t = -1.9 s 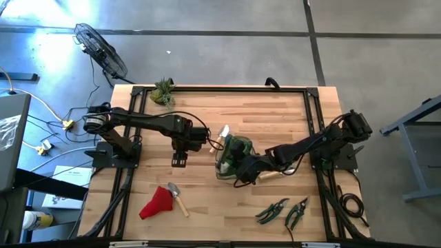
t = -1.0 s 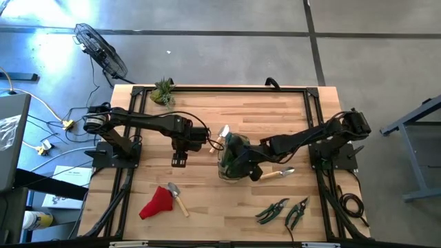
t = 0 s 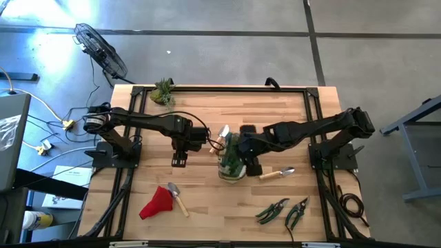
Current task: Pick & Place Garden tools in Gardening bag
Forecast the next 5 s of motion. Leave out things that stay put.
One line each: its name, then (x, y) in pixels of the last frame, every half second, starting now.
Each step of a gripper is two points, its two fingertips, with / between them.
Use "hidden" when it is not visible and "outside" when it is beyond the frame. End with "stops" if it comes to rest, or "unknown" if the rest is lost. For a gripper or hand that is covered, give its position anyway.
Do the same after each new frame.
green gardening bag: (236, 158) (236, 158) (236, 158) (237, 158) (240, 158) (240, 158) (242, 159) stops
green glove: (234, 156) (234, 156) (234, 156) (235, 156) (238, 156) hidden (243, 156) stops
robot's left gripper: (183, 150)/(182, 158) (184, 150)/(183, 158) (185, 150)/(184, 158) (185, 150)/(184, 158) (186, 150)/(185, 158) (186, 150)/(185, 158) (186, 150)/(185, 158) (184, 151)/(183, 159) (164, 153)/(164, 162) (153, 179)/(154, 189) (153, 197)/(154, 207)
robot's right gripper: (238, 159)/(237, 150) (239, 152)/(241, 145) (240, 157)/(239, 150) (246, 160)/(246, 152) (242, 163)/(241, 155) (236, 165)/(234, 157) (249, 169)/(248, 161) (256, 167)/(255, 159) (250, 132)/(254, 124) (244, 127)/(248, 119) (235, 139)/(238, 131)

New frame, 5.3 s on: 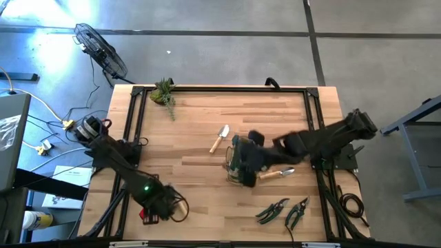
red glove: (158, 203) (158, 203) (158, 203) (158, 203) (156, 204) (156, 204) (157, 203) (158, 200) (185, 205) (194, 194) (202, 180)
robot's left gripper: (153, 197)/(153, 207) (156, 197)/(159, 207) (159, 196)/(162, 205) (157, 194)/(160, 202) (156, 196)/(159, 204) (158, 195)/(160, 200) (162, 195)/(162, 195) (156, 192)/(156, 193) (186, 201)/(186, 202) (192, 190)/(192, 190) (199, 177)/(200, 178)
robot's right gripper: (232, 165)/(235, 156) (231, 205)/(232, 194) (222, 215)/(222, 204) (219, 213)/(219, 202) (224, 221)/(223, 210) (223, 222)/(222, 210) (221, 221)/(220, 210) (221, 223)/(220, 212) (227, 223)/(225, 212) (217, 208)/(218, 197) (207, 193)/(210, 183)

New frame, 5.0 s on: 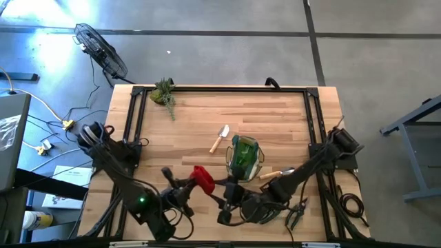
red glove: (202, 180) (202, 180) (201, 180) (201, 180) (201, 180) (203, 181) (205, 183) (211, 183) (225, 182) (238, 179) (250, 157)
robot's left gripper: (199, 177)/(200, 178) (199, 177)/(200, 178) (199, 177)/(200, 178) (200, 177)/(200, 178) (200, 178)/(201, 180) (200, 178)/(201, 181) (200, 181)/(201, 184) (200, 182)/(201, 186) (195, 174)/(198, 186) (191, 174)/(193, 187) (190, 176)/(192, 189)
robot's right gripper: (207, 193)/(210, 183) (206, 190)/(210, 180) (203, 188)/(207, 179) (202, 186)/(204, 180) (204, 185)/(204, 184) (204, 188)/(204, 188) (207, 190)/(207, 190) (208, 190)/(208, 190) (217, 192)/(217, 192) (242, 184)/(242, 184) (250, 161)/(250, 161)

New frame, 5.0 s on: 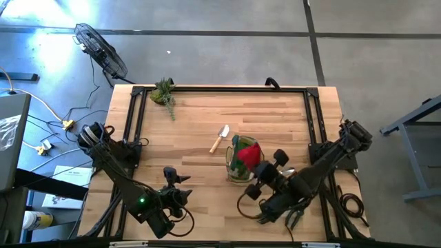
green gardening bag: (245, 159) (245, 159) (243, 161) (241, 169) (245, 167) (253, 170) (258, 165) (252, 167) (252, 168) (251, 168) (249, 171)
red glove: (250, 157) (245, 160) (238, 165) hidden hidden hidden (256, 172) (252, 174) (249, 174) hidden (245, 180)
wooden-handled trowel: (277, 174) hidden hidden hidden (277, 174) (280, 173) (287, 170) stops
robot's right gripper: (250, 161)/(250, 161) (242, 164)/(242, 164) (236, 176)/(236, 176) (238, 180)/(238, 180) (239, 178)/(239, 178) (255, 166)/(255, 166) (254, 170)/(254, 170) (247, 174)/(247, 174) (244, 181)/(244, 180) (240, 184)/(243, 179) (237, 189)/(242, 182)

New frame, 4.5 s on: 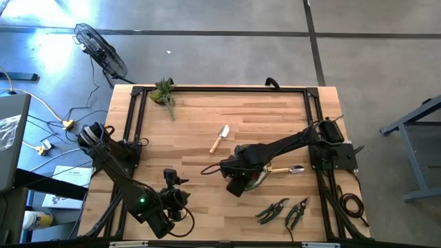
green gardening bag: (251, 168) (249, 171) (244, 173) (241, 174) stops
red glove: hidden (245, 180) (240, 180) hidden (234, 179) stops
robot's left gripper: (189, 179)/(190, 192) (189, 179)/(190, 192) (189, 179)/(190, 192) (187, 178)/(189, 191) (184, 181)/(184, 194) (180, 187)/(179, 200) (178, 192)/(172, 203) (182, 197)/(176, 209) (184, 196)/(177, 205) (184, 201)/(176, 211) (185, 204)/(178, 213)
robot's right gripper: (240, 184)/(243, 179) (237, 189)/(242, 182) (223, 188)/(227, 182) (218, 203)/(218, 196) (232, 219)/(229, 208) (237, 221)/(235, 209) (238, 220)/(236, 208) (239, 219)/(237, 207) stops

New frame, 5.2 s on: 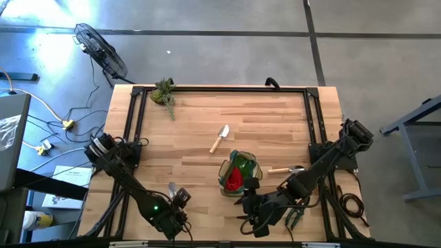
wooden-handled trowel: (177, 200) hidden hidden (176, 189) (186, 185) (200, 178) (211, 164) (218, 165) (224, 167) (227, 169) (227, 171)
robot's left gripper: (183, 206)/(177, 213) (180, 208)/(179, 210) (174, 196)/(173, 199) (180, 191)/(180, 194) (175, 172)/(174, 175) (202, 178)/(201, 181) (215, 162)/(215, 164) (217, 163)/(216, 166) (224, 163)/(224, 166) (226, 163)/(224, 170) (225, 160)/(222, 168)
robot's right gripper: (237, 217)/(235, 205) (237, 217)/(235, 205) (236, 217)/(234, 206) (240, 234)/(236, 222) (235, 235)/(231, 223) (231, 232)/(228, 219) (243, 244)/(240, 230) (248, 245)/(246, 231) stops

